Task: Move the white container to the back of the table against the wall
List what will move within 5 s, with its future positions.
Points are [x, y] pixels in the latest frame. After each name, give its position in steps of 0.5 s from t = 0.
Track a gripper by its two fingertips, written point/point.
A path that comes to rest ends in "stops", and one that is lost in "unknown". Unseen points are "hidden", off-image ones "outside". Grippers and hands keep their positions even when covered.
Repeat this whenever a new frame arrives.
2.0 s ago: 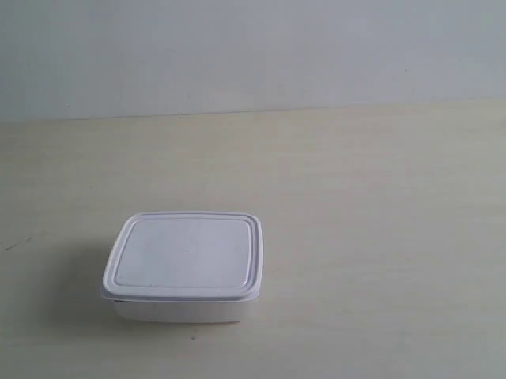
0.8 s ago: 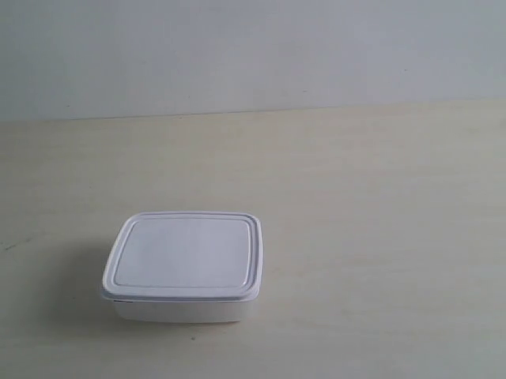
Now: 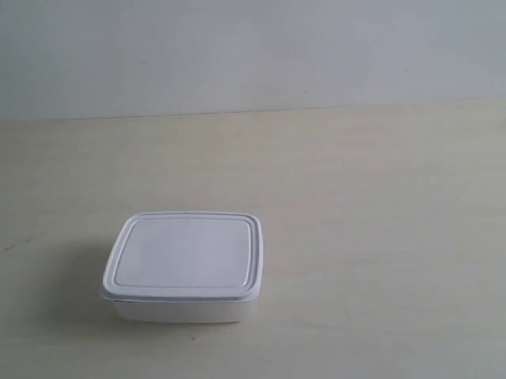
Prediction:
white lidded container: [183, 266] [183, 266] [183, 266] [183, 266] [183, 266] [183, 266] [183, 266] [183, 266] [186, 261] [194, 251] [195, 250]
robot's left gripper: outside outside [85, 121]/[85, 121] [203, 236]/[203, 236] [118, 220]/[119, 221] [138, 292]/[139, 292] [133, 322]/[134, 322] [122, 324]/[122, 324] [126, 317]/[126, 317] [126, 302]/[126, 302] [145, 313]/[146, 314]
robot's right gripper: outside outside [373, 147]/[374, 147] [313, 216]/[314, 215] [324, 217]/[325, 216] [289, 278]/[290, 277] [268, 336]/[269, 335] [245, 331]/[247, 330] [228, 316]/[229, 315] [228, 296]/[229, 296] [230, 299]/[231, 299]

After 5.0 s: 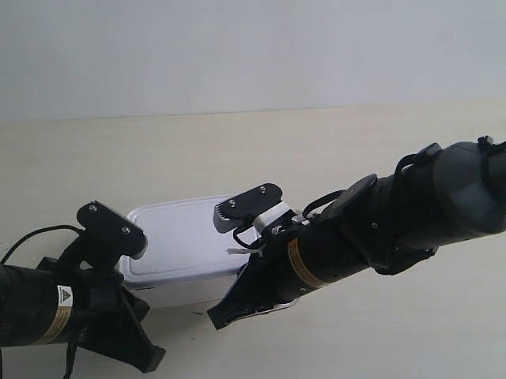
white lidded container: [195, 250] [199, 240] [203, 228] [200, 211] [202, 198] [205, 184] [209, 173] [213, 167] [212, 159] [210, 151] [213, 147]
robot's left gripper: [145, 313]/[146, 314] [162, 299]/[162, 299] [173, 275]/[174, 276] [149, 251]/[149, 251] [156, 234]/[156, 235] [172, 222]/[172, 223] [161, 206]/[162, 206] [180, 207]/[180, 207] [182, 195]/[182, 195] [173, 176]/[173, 177] [179, 181]/[180, 181]
robot's right gripper: [230, 299]/[231, 299] [235, 293]/[236, 293] [236, 274]/[237, 274] [224, 255]/[226, 254] [223, 235]/[224, 234] [228, 217]/[229, 216] [234, 203]/[235, 202] [245, 195]/[246, 195] [241, 188]/[241, 187] [239, 184]/[240, 183] [245, 185]/[246, 184]

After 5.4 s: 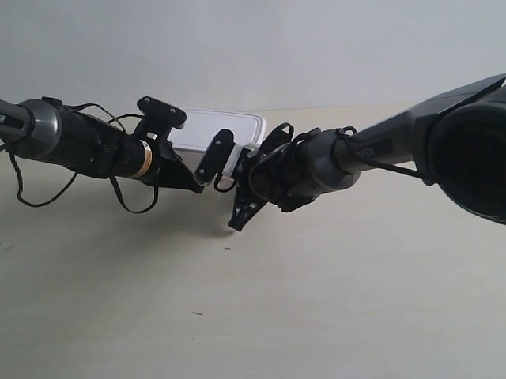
white lidded container: [215, 144] [219, 142] [222, 141] [222, 137] [221, 134] [222, 130] [222, 126] [223, 122] [224, 119] stops
robot's left gripper: [185, 175]/[185, 175] [190, 174]/[191, 174] [191, 174]/[191, 174] [184, 172]/[184, 172] [188, 164]/[188, 165] [194, 163]/[195, 163] [195, 160]/[195, 160] [198, 147]/[198, 147] stops
robot's right gripper: [246, 182]/[247, 181] [254, 175]/[254, 174] [260, 172]/[260, 171] [224, 182]/[225, 181] [233, 155]/[233, 154] [240, 156]/[240, 155] [242, 146]/[242, 145] [244, 141]/[244, 140] [249, 138]/[250, 137] stops

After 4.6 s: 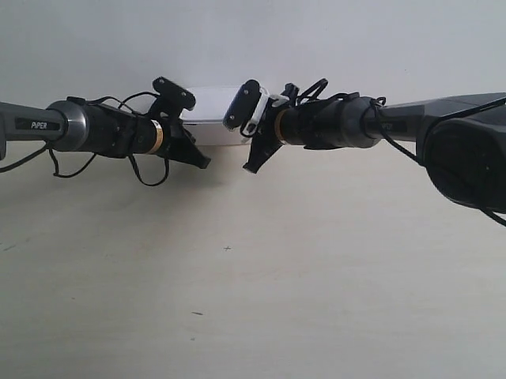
robot's left gripper: [194, 144]/[194, 144] [197, 146]/[197, 146] [197, 146]/[197, 146] [187, 139]/[187, 140] [178, 140]/[178, 140] [186, 144]/[186, 144] [193, 140]/[193, 141] [193, 139]/[193, 139] [159, 131]/[160, 131] [142, 157]/[143, 157] [66, 248]/[67, 249]
robot's right gripper: [250, 132]/[250, 131] [252, 136]/[252, 135] [255, 137]/[255, 136] [258, 133]/[259, 133] [265, 140]/[265, 139] [276, 127]/[277, 126] [294, 98]/[295, 97] [301, 83]/[302, 82] [341, 72]/[343, 71] [497, 99]/[499, 99] outside

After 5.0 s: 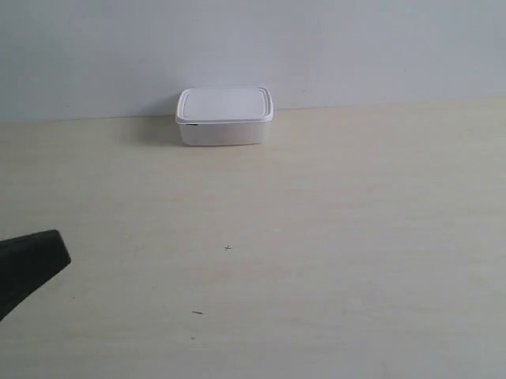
robot's left gripper: [66, 248]/[67, 249] [30, 286]/[30, 286] outside outside outside outside outside stops
robot's right gripper: outside outside outside outside [497, 284]/[498, 283] outside outside outside stops

